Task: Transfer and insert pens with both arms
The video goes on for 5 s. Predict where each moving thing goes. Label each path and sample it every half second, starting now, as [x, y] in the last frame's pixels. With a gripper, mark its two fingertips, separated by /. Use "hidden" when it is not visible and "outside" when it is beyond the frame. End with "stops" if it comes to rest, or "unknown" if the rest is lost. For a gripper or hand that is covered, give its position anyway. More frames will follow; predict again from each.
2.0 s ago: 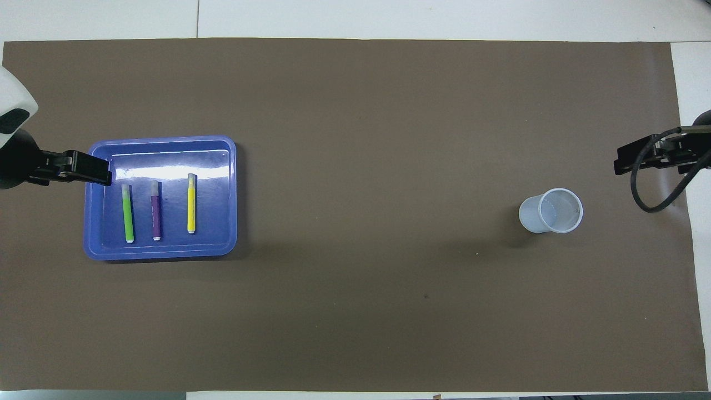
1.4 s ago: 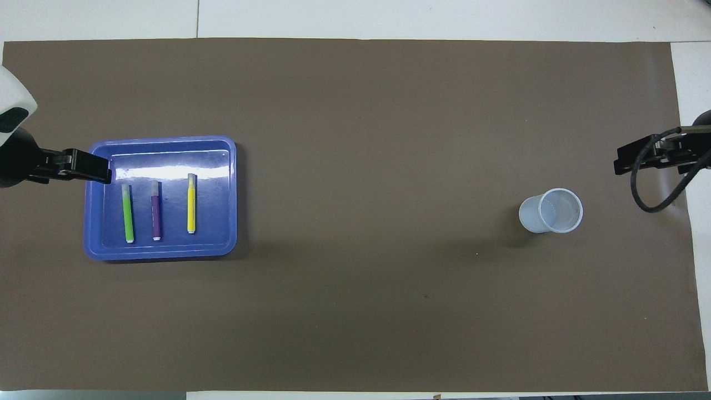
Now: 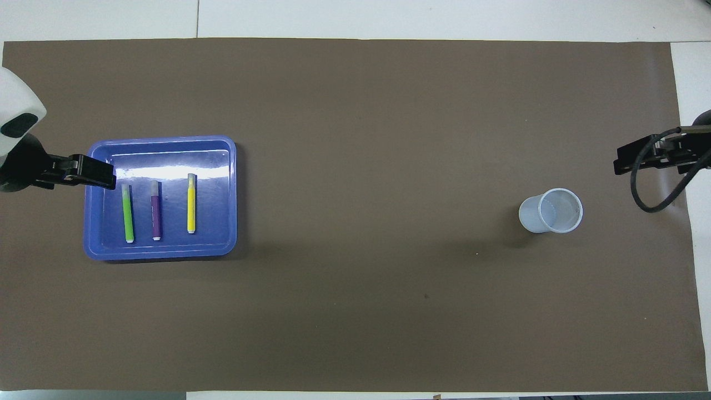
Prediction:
green pen: [128, 213] [128, 213] [128, 213] [128, 213] [128, 213] [128, 213] [128, 213] [128, 213] [127, 212] [126, 202] [145, 187]
robot's left gripper: [110, 182]/[52, 182] [114, 196]/[58, 196] [112, 209]/[61, 213] [116, 206]/[74, 210] [138, 199]/[101, 202] [136, 200]/[103, 204] [136, 201]/[111, 205] [130, 203]/[122, 204] [129, 203]/[123, 204] [127, 192]/[121, 194] [142, 175]/[135, 179]

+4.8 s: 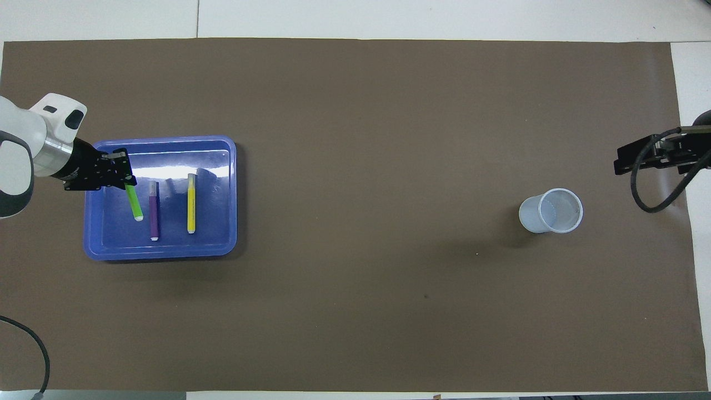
green pen: [131, 191] [175, 179] [225, 167] [298, 174] [362, 185] [398, 199] [404, 203] stops
robot's left gripper: [132, 180]/[125, 183] [174, 169]/[169, 175] [223, 161]/[221, 169] [288, 170]/[287, 179] [358, 185]/[359, 194] [389, 198]/[392, 207] [394, 201]/[397, 210] stops
robot's right gripper: [679, 168]/[619, 168] [679, 168]/[619, 168] [679, 168]/[619, 168] [679, 168]/[619, 168] [679, 168]/[619, 168] [656, 178]/[601, 179] [549, 174]/[507, 162] [458, 188]/[420, 173] [444, 194]/[417, 183] [436, 196]/[414, 188] [437, 187]/[415, 179]

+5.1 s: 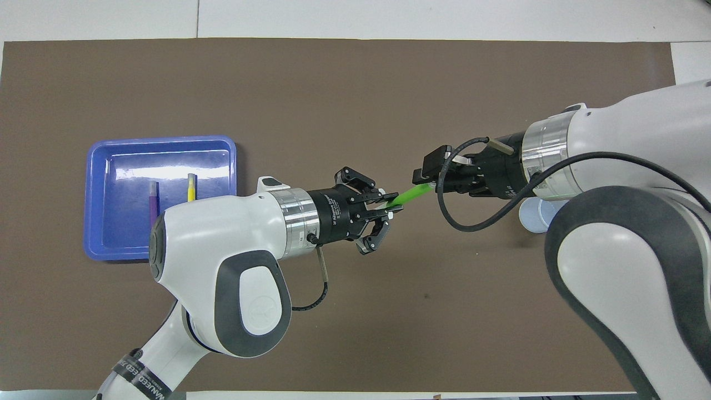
green pen: [404, 198] [403, 197] [403, 197] [404, 198] [496, 190] [562, 183] [568, 187] [560, 199] [558, 212] [558, 217] hidden
robot's left gripper: [395, 196]/[399, 205] [394, 194]/[398, 203] [394, 195]/[398, 204] [388, 182]/[398, 204] [376, 167]/[399, 215] [347, 156]/[371, 201] [329, 149]/[349, 196] [307, 160]/[309, 209] [258, 173]/[243, 217] [206, 182]/[176, 216] [159, 188]/[118, 200]
robot's right gripper: [437, 186]/[416, 177] [435, 186]/[417, 179] [428, 185]/[420, 182] [430, 185]/[422, 182] [527, 181]/[518, 182] [578, 160]/[570, 165] [579, 174]/[572, 179] [578, 182]/[565, 190] [559, 169]/[526, 184] [462, 178]/[426, 160] [416, 181]/[384, 154]

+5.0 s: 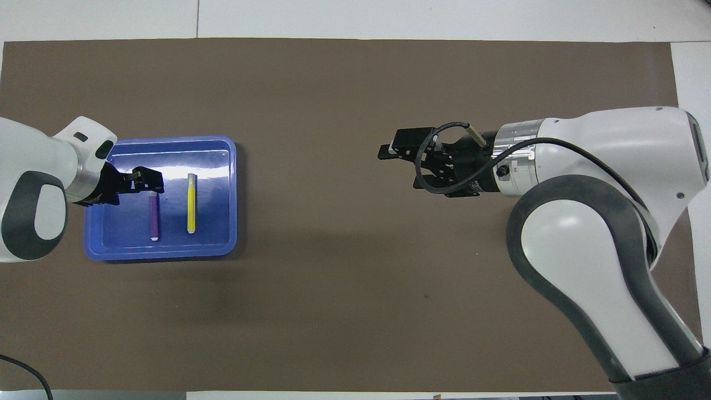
purple pen: [154, 211] [154, 211] [154, 211] [154, 211] [156, 209] [186, 196] [265, 195] [307, 194] [314, 196] stops
robot's left gripper: [159, 187]/[118, 198] [167, 190]/[129, 190] [168, 201]/[137, 200] [156, 204]/[149, 204] [158, 202]/[151, 202] [180, 183]/[174, 188] [268, 187]/[265, 196] [304, 189]/[303, 198] [315, 190]/[314, 199] stops
robot's right gripper: [413, 181]/[381, 153] [404, 184]/[372, 156] [403, 185]/[370, 158] [403, 185]/[371, 158] [396, 189]/[362, 163] [385, 193]/[350, 168] [365, 193]/[330, 166] [355, 197]/[325, 167] [351, 207]/[321, 185] [345, 205]/[322, 189] [338, 200]/[326, 192]

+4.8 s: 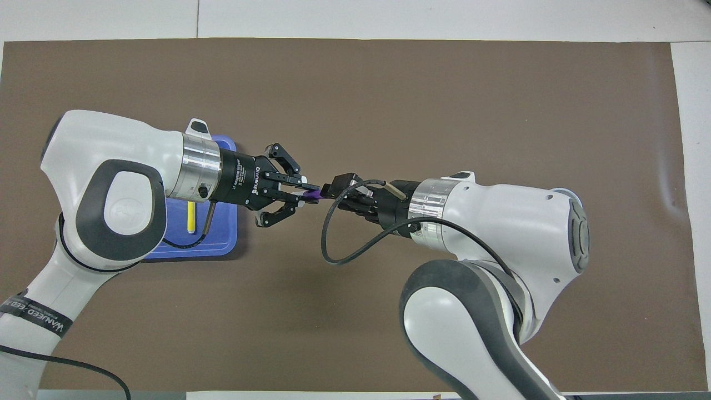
purple pen: [315, 194] [315, 194] [315, 194] [315, 193] [316, 193] [337, 193] [453, 185] [543, 182] [563, 199] [564, 207] [561, 207]
robot's left gripper: [315, 189]/[314, 198] [316, 188]/[315, 197] [316, 188]/[315, 197] [316, 188]/[315, 197] [316, 188]/[315, 197] [315, 173]/[313, 202] [303, 157]/[300, 208] [256, 162]/[246, 209] [204, 179]/[179, 217] [186, 190]/[147, 207] [201, 190]/[164, 201]
robot's right gripper: [341, 202]/[323, 190] [338, 201]/[325, 192] [347, 193]/[335, 184] [345, 194]/[333, 185] [341, 193]/[334, 188] [341, 196]/[335, 191] [481, 173]/[474, 171] [578, 164]/[570, 166] [587, 183]/[580, 185] [586, 194]/[579, 196] [588, 195]/[574, 200]

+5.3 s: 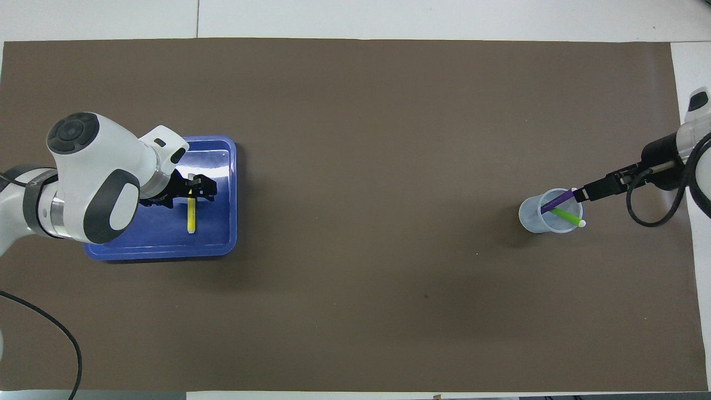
yellow pen: [191, 203] [191, 203] [191, 203] [190, 203] [189, 197] [227, 190] [276, 187] [294, 188] [299, 189] stops
robot's left gripper: [210, 196]/[172, 202] [208, 198]/[176, 202] [202, 197]/[183, 199] [194, 197]/[187, 198] [191, 192]/[185, 195] [228, 183]/[224, 190] [285, 182]/[282, 190] [308, 185]/[306, 193] stops
robot's right gripper: [607, 184]/[576, 196] [520, 164]/[488, 164] [445, 173]/[410, 158] [414, 170]/[378, 148] [387, 164]/[356, 136] [366, 166]/[339, 135] [349, 181]/[322, 151] [325, 200]/[295, 176] [331, 202]/[303, 184] [330, 193]/[312, 181] [331, 189]/[318, 180]

